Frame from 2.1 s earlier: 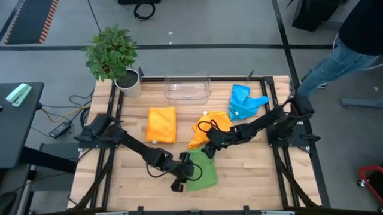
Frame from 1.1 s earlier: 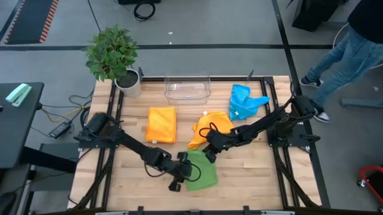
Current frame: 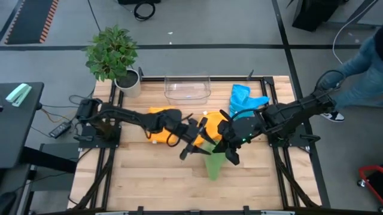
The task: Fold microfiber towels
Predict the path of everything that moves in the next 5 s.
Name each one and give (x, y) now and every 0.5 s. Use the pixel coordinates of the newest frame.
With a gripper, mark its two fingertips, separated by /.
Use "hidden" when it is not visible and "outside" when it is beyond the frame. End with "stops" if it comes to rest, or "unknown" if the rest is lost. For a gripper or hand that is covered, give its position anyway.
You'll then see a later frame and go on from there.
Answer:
green microfiber towel: (214, 158) (215, 157) (222, 149) (229, 142) (230, 140) (231, 138) (231, 137) (226, 131) (209, 111) (197, 144) (198, 181)
robot's left gripper: (216, 147)/(211, 156) (211, 154)/(206, 160) (209, 157)/(206, 160) (212, 155)/(211, 156) (218, 150)/(218, 162) (228, 141)/(233, 148) (225, 140)/(228, 144) (208, 135)/(208, 135) (182, 96)/(183, 96) (159, 160)/(159, 160) outside
robot's right gripper: (213, 152)/(213, 152) (224, 145)/(224, 145) (245, 126)/(245, 126) (246, 123)/(246, 123) (245, 118)/(245, 118) (244, 119)/(244, 119) (246, 121)/(246, 121) (245, 118)/(245, 118) (234, 84)/(234, 84) (231, 149)/(231, 149) outside

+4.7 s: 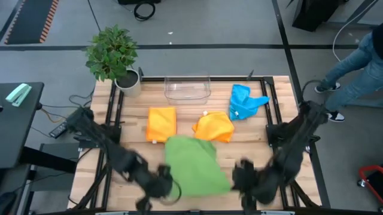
green microfiber towel: (195, 168) (200, 189) (200, 183) (199, 172) (202, 140) (205, 153) (206, 170) (205, 176) (204, 172) (203, 169) (203, 168)
robot's left gripper: (164, 196)/(164, 197) outside (170, 182)/(170, 183) (174, 165)/(174, 165) (177, 115)/(177, 115) (178, 166)/(178, 166) (180, 207)/(180, 207) (180, 202)/(180, 202) (179, 171)/(179, 171) (176, 162)/(176, 163) (180, 161)/(180, 162)
robot's right gripper: (233, 188)/(233, 187) outside (232, 180)/(232, 180) (227, 162)/(227, 162) (238, 108)/(238, 108) (242, 155)/(242, 155) (245, 195)/(245, 195) (241, 183)/(241, 183) (229, 159)/(229, 159) (227, 152)/(227, 152) (228, 150)/(228, 150)

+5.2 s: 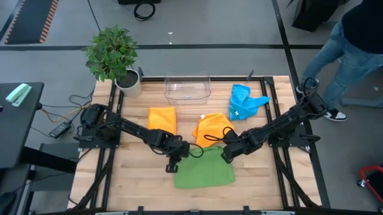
green microfiber towel: (204, 168) (206, 167) (207, 166) (207, 166) (207, 166) (209, 167) (215, 168) (215, 169) (218, 173) stops
robot's left gripper: (181, 160)/(181, 160) (181, 151)/(181, 158) (187, 158)/(185, 166) (185, 168)/(184, 173) (190, 166)/(189, 170) (189, 178)/(189, 179) (199, 172)/(199, 172) (192, 176)/(192, 176) (200, 188)/(199, 188) (191, 190)/(186, 192) (197, 187)/(186, 190)
robot's right gripper: (230, 149)/(230, 149) (230, 145)/(230, 145) (230, 144)/(231, 144) (227, 144)/(232, 139) (227, 172)/(227, 171) (235, 173)/(235, 173) (226, 172)/(226, 172) (215, 186)/(215, 186) (228, 191)/(228, 191) outside/(230, 211) (226, 214)/(224, 205)

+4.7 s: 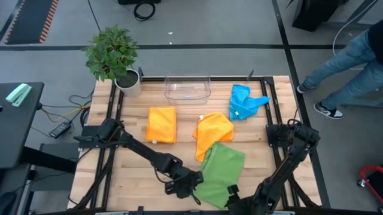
green microfiber towel: (220, 175) (220, 175) (220, 175) (219, 175) (219, 176) (222, 179) (222, 182) (220, 182) (213, 184) stops
robot's left gripper: (195, 190)/(186, 193) (196, 186)/(187, 189) (197, 187)/(193, 188) (193, 187)/(192, 188) (192, 187)/(192, 187) (198, 184)/(197, 184) (192, 197)/(192, 197) (195, 194)/(195, 194) (187, 198)/(187, 198) (182, 199)/(182, 199) (182, 200)/(182, 200)
robot's right gripper: outside/(225, 207) (226, 214)/(224, 205) (226, 214)/(224, 205) (226, 213)/(223, 204) (223, 211)/(222, 205) (226, 210)/(226, 210) (231, 209)/(231, 209) (233, 208)/(233, 207) (233, 202)/(233, 194) (208, 182)/(208, 180) (204, 175)/(205, 174)

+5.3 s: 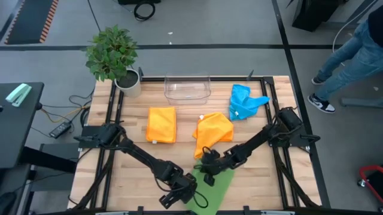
green microfiber towel: (211, 186) (209, 182) (207, 182) (206, 181) (209, 179) (214, 175) stops
robot's left gripper: (182, 199)/(182, 199) (185, 195)/(184, 195) (179, 194)/(179, 194) (179, 194)/(179, 195) (190, 188)/(189, 188) (199, 177)/(199, 177) (203, 172)/(203, 172) (202, 171)/(202, 172) (201, 171)/(201, 171) (201, 168)/(201, 169) (201, 168)/(201, 168)
robot's right gripper: (202, 170)/(202, 169) (200, 171)/(200, 171) (191, 172)/(191, 171) (208, 181)/(208, 181) (220, 181)/(220, 181) (225, 187)/(226, 186) (222, 210)/(222, 201) (217, 211)/(218, 202) (213, 204)/(213, 203) (226, 192)/(226, 192) (225, 213)/(226, 203)

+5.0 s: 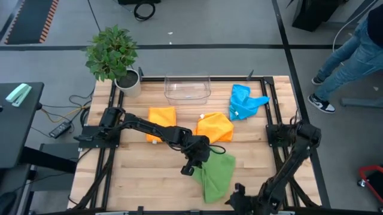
green microfiber towel: (215, 173) (215, 173) (215, 173) (215, 173) (214, 173) (215, 172) (215, 171) (217, 168) (217, 165) stops
robot's left gripper: (201, 168)/(201, 168) (201, 166)/(201, 167) (202, 166)/(201, 166) (201, 166)/(201, 166) (201, 166)/(201, 166) (201, 166)/(201, 166) (201, 167)/(201, 167) (204, 162)/(204, 162) (204, 152)/(204, 152) (202, 149)/(202, 150) (207, 137)/(209, 144)
robot's right gripper: (225, 213)/(226, 203) (215, 209)/(215, 200) (209, 206)/(208, 198) (205, 206)/(205, 197) (205, 203)/(205, 195) (205, 199)/(205, 198) (220, 198)/(221, 198) (234, 174)/(234, 174) (236, 159)/(236, 159) (234, 153)/(234, 153) (234, 154)/(234, 154)

